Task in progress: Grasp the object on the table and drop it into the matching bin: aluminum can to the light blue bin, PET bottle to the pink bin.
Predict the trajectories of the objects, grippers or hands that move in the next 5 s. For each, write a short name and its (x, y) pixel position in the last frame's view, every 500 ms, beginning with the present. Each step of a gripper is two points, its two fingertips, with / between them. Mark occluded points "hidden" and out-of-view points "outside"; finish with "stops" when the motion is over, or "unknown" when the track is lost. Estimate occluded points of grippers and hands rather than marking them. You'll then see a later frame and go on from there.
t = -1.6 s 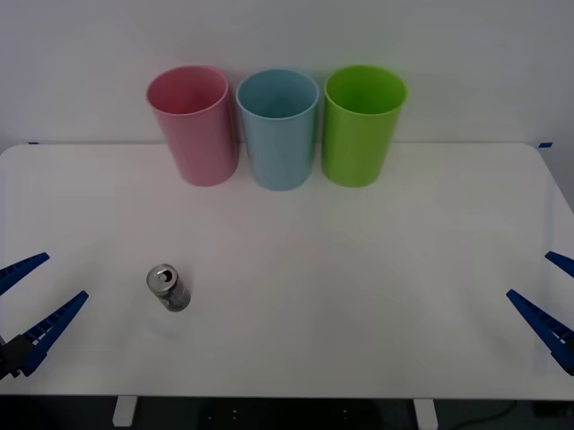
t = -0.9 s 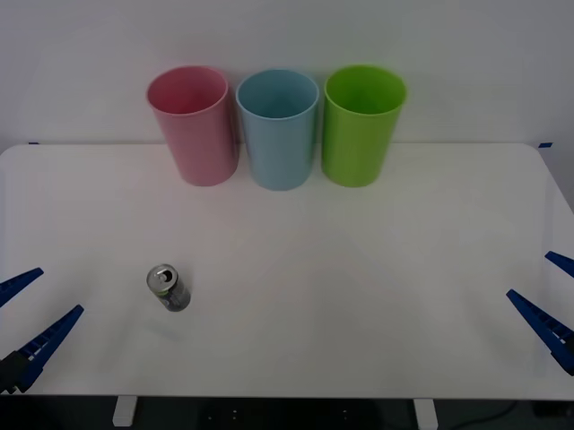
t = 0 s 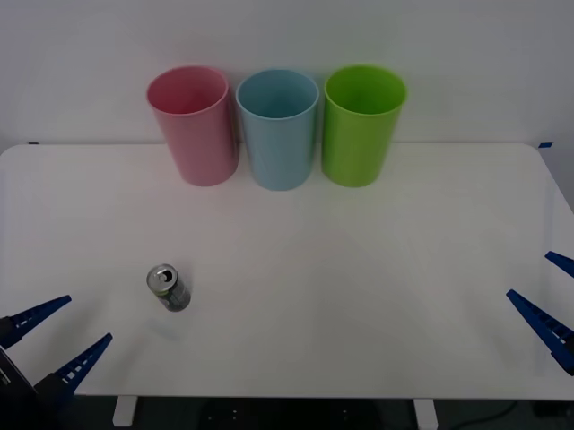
aluminum can: (169, 288) (169, 288) (169, 288) (169, 288) (169, 288) (169, 288) (168, 287) (168, 286) (168, 283) (164, 270) (148, 241)
robot's left gripper: (104, 333)/(65, 298) (124, 326)/(86, 292) (145, 322)/(107, 288) (157, 314)/(119, 281) (176, 301)/(138, 272) (195, 293)/(160, 264) (202, 290)/(166, 262) (197, 286)/(172, 266) (183, 277)/(180, 275) (185, 269)/(182, 267) (168, 236)/(165, 234)

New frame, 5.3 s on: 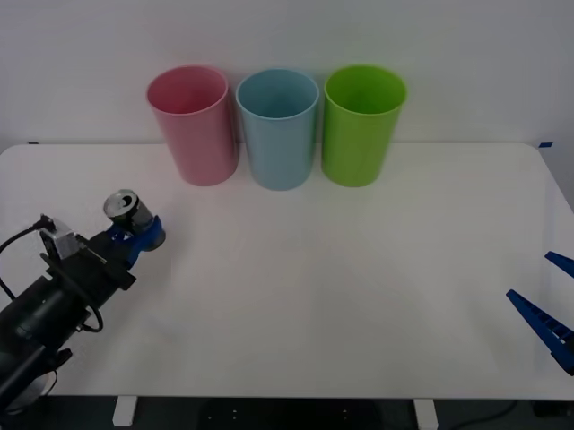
aluminum can: (135, 219) (132, 170) (139, 115) (173, 66) (217, 26) (251, 15) (268, 18) (275, 101) hidden hidden hidden
robot's left gripper: (152, 211)/(149, 209) (148, 161)/(144, 160) (156, 105)/(153, 104) (190, 55)/(186, 55) (230, 18)/(226, 18) (259, 11)/(255, 11) (278, 16)/(274, 16) (293, 18)/(261, 14) (303, 18)/(251, 13) (288, 22)/(240, 18) (247, 44)/(202, 39)

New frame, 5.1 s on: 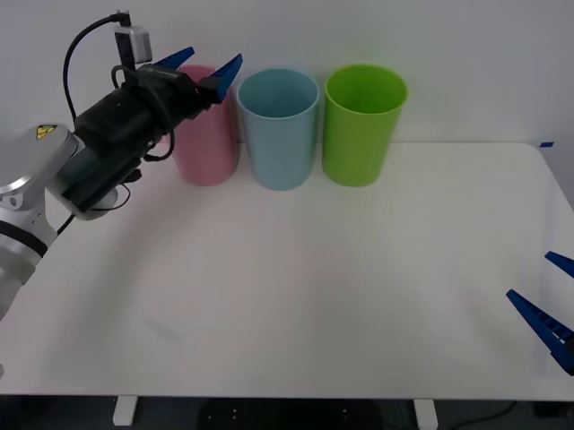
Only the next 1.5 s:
robot's left gripper: (235, 56)/(191, 50) (170, 119)/(130, 97) (105, 188)/(69, 153) (61, 241)/(22, 206)

